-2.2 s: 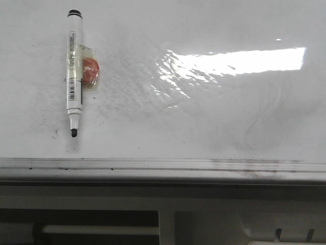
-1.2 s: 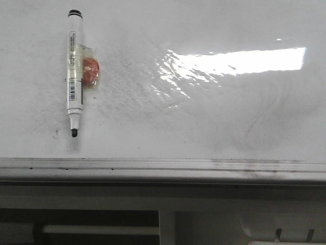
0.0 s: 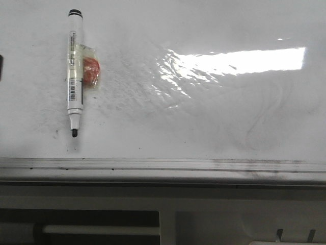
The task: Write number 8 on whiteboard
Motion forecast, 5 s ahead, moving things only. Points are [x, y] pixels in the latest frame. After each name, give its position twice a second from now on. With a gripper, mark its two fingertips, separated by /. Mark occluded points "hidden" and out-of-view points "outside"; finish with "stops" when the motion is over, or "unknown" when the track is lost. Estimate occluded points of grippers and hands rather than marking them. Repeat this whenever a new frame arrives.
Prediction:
white marker with taped red magnet: [77, 71] [77, 71] [81, 71] [130, 72] [180, 73] [178, 78] [220, 32] [259, 0] [274, 0] [275, 0] [283, 18]
left gripper: [2, 68]/[0, 92] [79, 95]/[46, 113] [87, 106]/[64, 115] [103, 127]/[89, 113] [120, 147]/[111, 111] [117, 150]/[109, 113] outside outside outside outside outside
right gripper: outside outside outside outside [239, 47]/[226, 32] [127, 67]/[156, 62] outside outside outside outside [274, 15]/[286, 14]

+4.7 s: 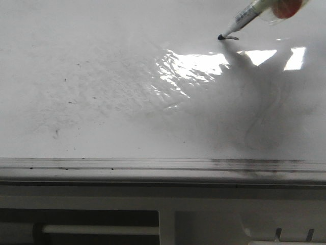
white marker with taped red magnet: [271, 0] [291, 30] [285, 15] [280, 0] hidden [239, 5] [220, 3] [200, 0] [181, 0] [170, 0] [160, 0]
left gripper: outside outside outside outside outside [86, 51]/[43, 54] [122, 67]/[88, 61] [159, 83]/[133, 69] [201, 63]/[163, 61] [196, 64]/[160, 61] [191, 65]/[156, 61]

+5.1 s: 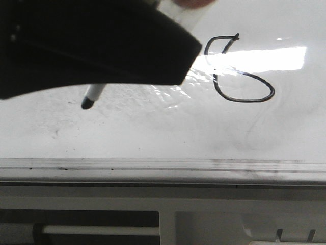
white marker with taped red magnet: [158, 0] [117, 0] [75, 0] [144, 32] [157, 52] [147, 36] [147, 39] [143, 43] stops
left gripper: [191, 65]/[155, 61] [152, 46]/[126, 51] [113, 28]/[97, 40] [165, 72]/[148, 80] [176, 89]/[159, 95] [168, 72]/[150, 80] [148, 58]/[124, 63] [86, 25]/[57, 17] outside outside outside

